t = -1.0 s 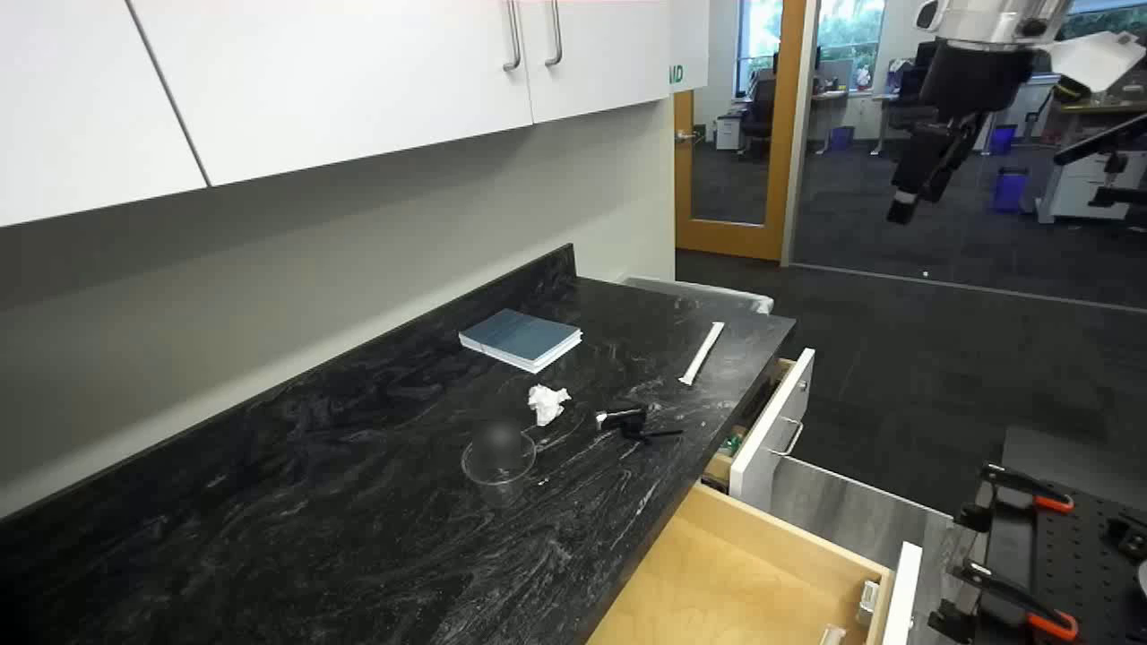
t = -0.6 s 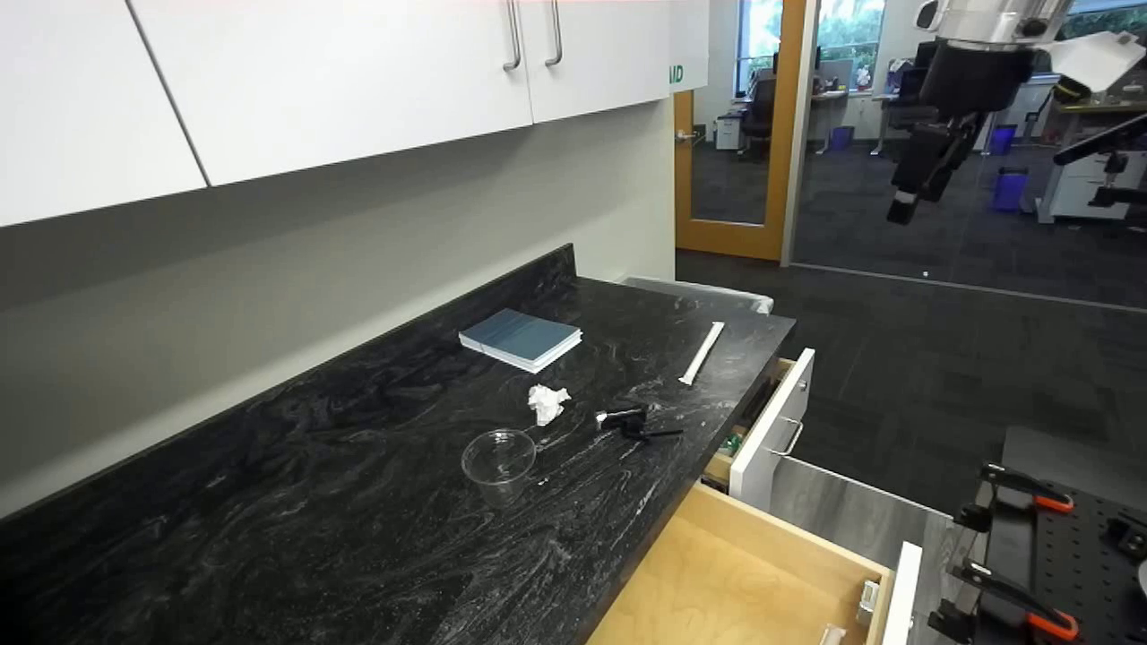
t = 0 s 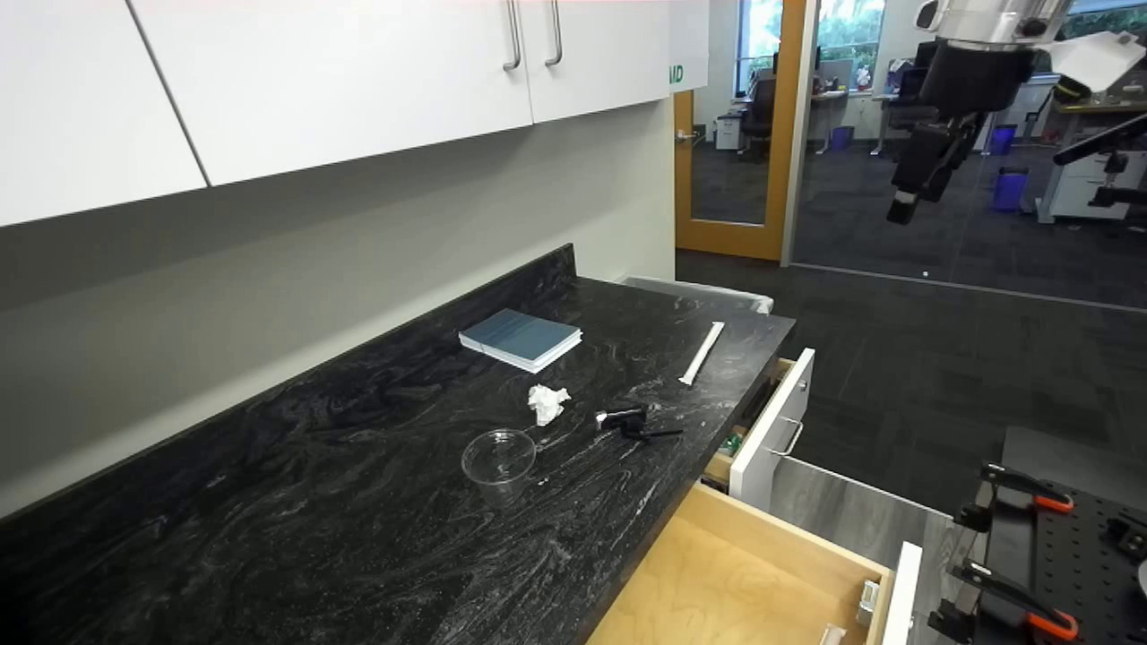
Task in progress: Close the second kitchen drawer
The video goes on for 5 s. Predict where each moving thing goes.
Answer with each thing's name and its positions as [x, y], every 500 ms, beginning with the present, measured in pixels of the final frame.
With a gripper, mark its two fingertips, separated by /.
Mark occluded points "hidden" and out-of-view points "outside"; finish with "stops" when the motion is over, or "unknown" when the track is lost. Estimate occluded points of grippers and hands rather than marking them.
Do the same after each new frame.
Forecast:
gripper: [923, 199]/[896, 219] [921, 198]/[896, 220] [917, 192]/[905, 219] [945, 247]/[993, 312] [969, 301]/[1050, 387] [995, 375]/[1122, 497] [1020, 583]/outside [1011, 613]/outside outside outside outside

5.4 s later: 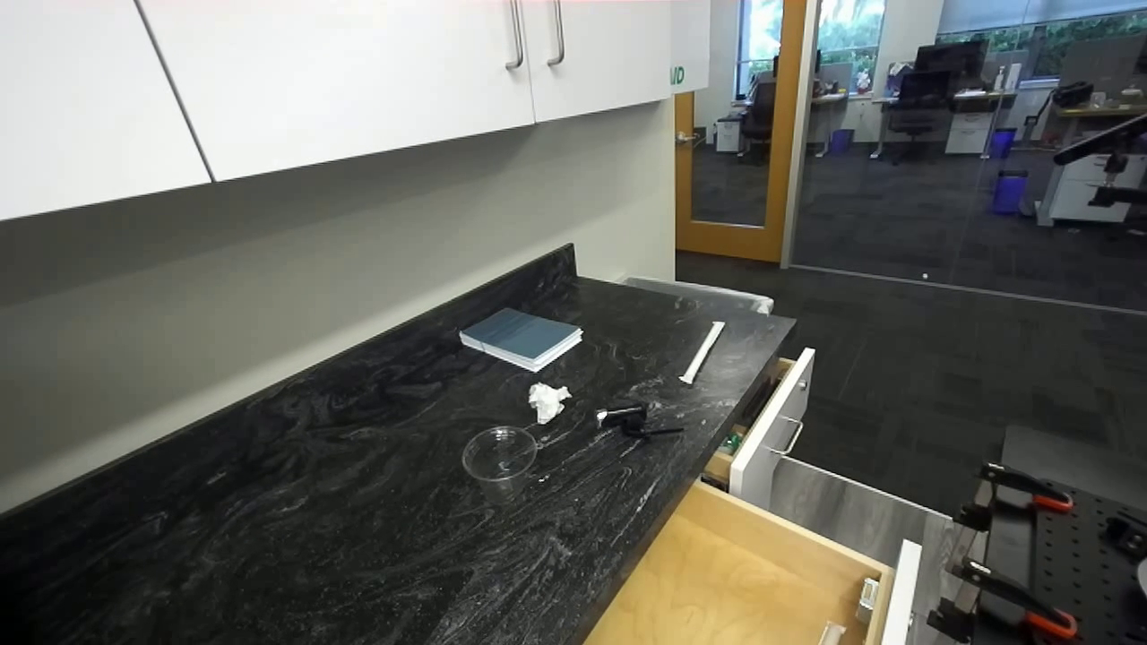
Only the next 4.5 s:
wooden drawer with white front: [749, 598] [749, 598] [749, 598] [749, 598] [749, 598] [742, 595] [718, 587] [679, 573] [635, 556] [612, 546]
gripper: outside outside outside outside outside outside outside outside [678, 627]/[679, 627] [653, 593]/[653, 592]

